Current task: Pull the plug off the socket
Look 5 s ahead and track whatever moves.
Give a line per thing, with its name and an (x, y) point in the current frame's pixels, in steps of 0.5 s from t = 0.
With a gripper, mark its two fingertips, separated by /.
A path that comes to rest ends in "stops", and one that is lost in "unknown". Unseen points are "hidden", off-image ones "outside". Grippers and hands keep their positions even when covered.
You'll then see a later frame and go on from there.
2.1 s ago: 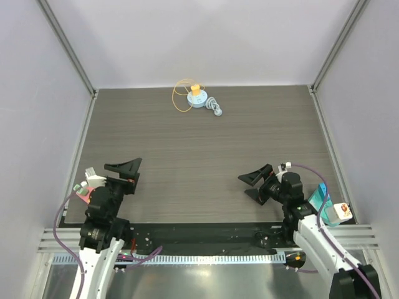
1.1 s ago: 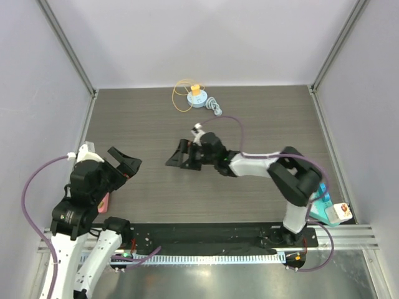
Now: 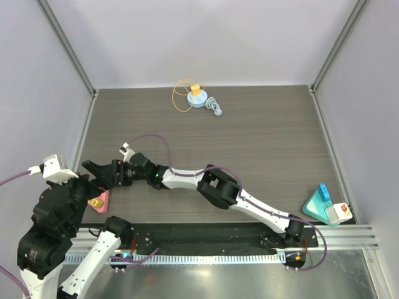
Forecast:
pink triangular socket: (95, 196) (95, 196) (96, 196) (105, 194) (133, 186) (153, 184) (171, 183) (173, 183) (173, 183) (177, 184) (181, 184)
yellow cube plug: (96, 202) (96, 202) (97, 203) (106, 201) (132, 194) (151, 193) (168, 193) (170, 193) (170, 193) (173, 192) (175, 192)
robot's left gripper: (90, 173)/(114, 163) (90, 174)/(113, 165) (93, 174)/(114, 165) (107, 176)/(128, 167) (139, 176)/(155, 172) (158, 187)/(172, 185) (156, 188)/(175, 185) (161, 193)/(174, 188) (168, 190)/(174, 188) (170, 189)/(176, 187) (173, 189)/(178, 187)
robot's right gripper: (100, 186)/(110, 186) (102, 186)/(109, 187) (102, 186)/(107, 187) (112, 184)/(116, 185) (148, 175)/(151, 177) (178, 177)/(181, 179) (182, 175)/(185, 176) (184, 175)/(188, 177) (183, 175)/(187, 176) (186, 178)/(201, 182) (190, 182)/(200, 186)

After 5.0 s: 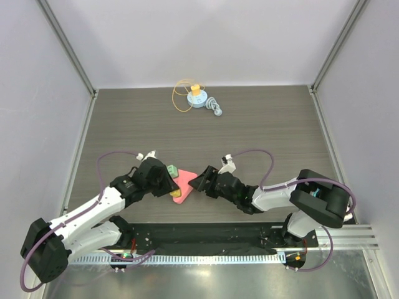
yellow cube plug: (175, 192) (176, 193) (177, 192) (176, 192) (175, 191) (165, 181) (156, 176) (151, 188) (152, 195) (155, 198) (155, 198)
robot's left gripper: (173, 189)/(178, 187) (173, 190)/(178, 187) (176, 189)/(180, 187) (174, 189)/(179, 187) (173, 188)/(178, 186) (162, 179)/(168, 177) (153, 175)/(156, 171) (145, 188)/(146, 183) (145, 195)/(147, 187) (138, 198)/(143, 181) (156, 179)/(172, 169)
robot's right gripper: (189, 182)/(200, 187) (184, 185)/(191, 188) (184, 185)/(189, 187) (184, 183)/(189, 185) (186, 183)/(191, 185) (185, 180)/(190, 182) (186, 181)/(191, 183) (182, 182)/(186, 184) stops

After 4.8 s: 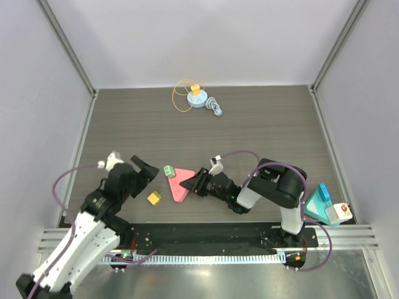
pink triangular socket: (180, 183) (178, 184) (178, 184) (178, 184) (176, 186) (181, 180) (183, 179) (186, 180) (186, 180) (177, 178) (153, 161)
green cube plug: (169, 171) hidden (168, 173) (168, 173) (166, 174) (170, 168) (148, 172) (145, 188) stops
robot's left gripper: (145, 183)/(158, 169) (162, 178)/(178, 171) (163, 176)/(176, 171) (168, 175)/(173, 173) (166, 177)/(171, 175) (171, 172)/(175, 170) (148, 176)/(152, 172) (146, 188)/(149, 183) (142, 195)/(149, 183) (132, 190)/(143, 173) (121, 180)/(137, 165)
robot's right gripper: (181, 184)/(185, 185) (180, 185)/(184, 186) (179, 185)/(183, 186) (180, 184)/(184, 186) (179, 185)/(183, 187) (184, 181)/(187, 184) (186, 180)/(189, 183) (188, 182)/(191, 184) (188, 182)/(191, 185) (179, 180)/(183, 182) (154, 162)/(159, 163)

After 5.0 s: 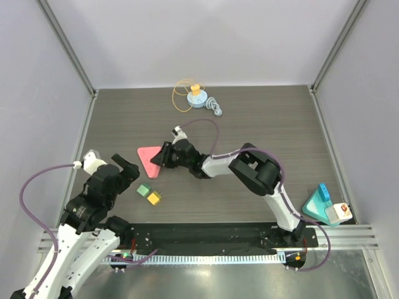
pink triangular socket: (152, 160) (130, 168) (115, 177) (110, 182) stops
robot's left gripper: (120, 180)/(136, 166) (113, 178)/(131, 164) (113, 177)/(131, 164) (110, 177)/(127, 164) (114, 175)/(130, 163) (148, 170)/(160, 163) (201, 178)/(214, 175) (268, 176)/(280, 177) (297, 190)/(307, 193) (303, 199)/(311, 201) (307, 201)/(315, 202)
robot's right gripper: (153, 161)/(158, 161) (126, 158)/(131, 158) (109, 186)/(114, 185) (107, 185)/(120, 181) (131, 166)/(149, 163) (205, 151)/(226, 154) (273, 153)/(296, 164) (297, 146)/(321, 157) (305, 142)/(330, 155) (301, 143)/(326, 155) (300, 144)/(325, 156)

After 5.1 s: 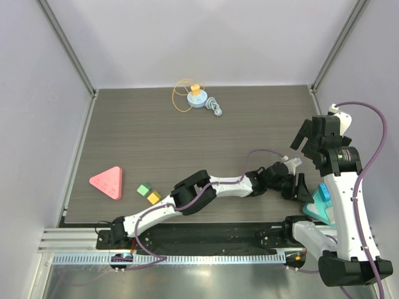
teal triangular socket: (322, 209) (322, 209) (322, 209) (302, 201) (273, 188) (251, 185) (241, 188) (237, 191) stops
blue rectangular plug: (324, 192) (324, 192) (324, 192) (304, 184) (274, 173) (252, 170) (243, 173) (239, 176) hidden hidden hidden
white cube plug with picture: (339, 212) (339, 212) (339, 212) (319, 204) (288, 190) (265, 185) (254, 187) (250, 190) stops
robot's left gripper: (306, 202)/(315, 202) (308, 208)/(315, 207) (308, 208)/(313, 206) (290, 200)/(295, 198) (256, 185)/(260, 183) (235, 182)/(239, 180) (227, 187)/(231, 185) (220, 188)/(224, 187) (219, 186)/(223, 185) stops
robot's right gripper: (299, 144)/(325, 156) (299, 144)/(324, 156) (300, 144)/(325, 156) (292, 150)/(317, 161) (269, 158)/(290, 165) (244, 165)/(262, 167) (234, 168)/(250, 167) (230, 173)/(243, 171) (233, 173)/(241, 172) (235, 174)/(240, 174) (236, 174)/(240, 174)

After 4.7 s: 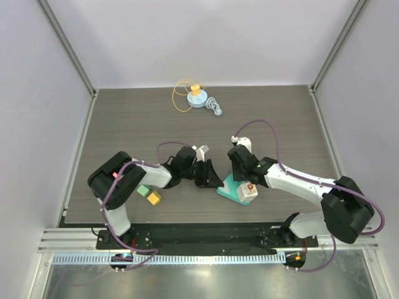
white cube plug with picture: (247, 191) (247, 191) (247, 192) (246, 192) (246, 192) (247, 192) (246, 191) (243, 191) (242, 190) stops
robot's left gripper: (219, 186)/(223, 184) (219, 185)/(223, 184) (219, 184)/(223, 183) (214, 188)/(223, 185) (216, 190)/(223, 188) (220, 189)/(223, 187) (218, 188)/(223, 186) (216, 187)/(220, 185) (214, 186)/(218, 184) (211, 187)/(216, 185) (205, 178)/(214, 178)

